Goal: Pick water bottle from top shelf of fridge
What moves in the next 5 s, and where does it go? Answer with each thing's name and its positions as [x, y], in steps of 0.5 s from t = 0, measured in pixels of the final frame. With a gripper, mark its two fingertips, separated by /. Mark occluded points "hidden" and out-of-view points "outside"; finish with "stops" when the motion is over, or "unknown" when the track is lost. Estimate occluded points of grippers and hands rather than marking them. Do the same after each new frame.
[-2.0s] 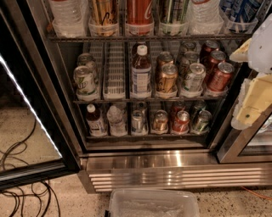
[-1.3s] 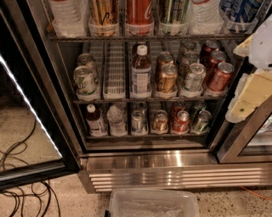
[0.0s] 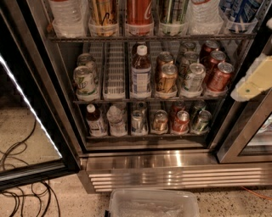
robot gripper with yellow fingers: [234, 97]/[270, 35] [238, 86]/[270, 24] [234, 77]/[270, 15] [214, 58]/[254, 4] [202, 42]/[244, 0] [194, 28]/[236, 0] [184, 29]/[227, 0] [181, 28]/[224, 0] [182, 26]/[225, 1] [191, 19]/[233, 4] [195, 16]/[236, 4]

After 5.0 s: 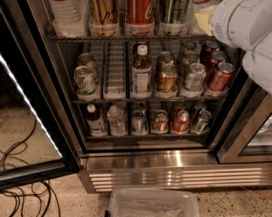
robot gripper with yellow fingers: [195, 16]/[236, 4] [191, 16]/[232, 5] [187, 17]/[228, 5] [184, 17]/[225, 5] [185, 16]/[225, 5] [187, 15]/[225, 5] [188, 14]/[225, 4] [188, 16]/[226, 3] [188, 16]/[226, 2] stops

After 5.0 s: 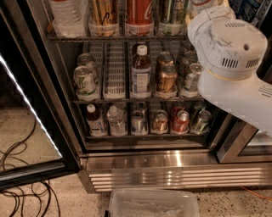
clear plastic water bottle: [202, 10] [202, 9] [201, 8] [200, 3] hidden hidden [193, 6] [183, 14] [167, 29] [152, 52] [148, 76]
robot gripper with yellow fingers: [187, 16]/[224, 3] [187, 14]/[222, 2] [187, 13]/[221, 2] [186, 3]/[218, 0] [187, 0]/[220, 0] [183, 7]/[214, 2] [179, 14]/[209, 3] [170, 25]/[200, 12] [155, 48]/[187, 27] [141, 72]/[171, 54] [139, 95]/[167, 81]

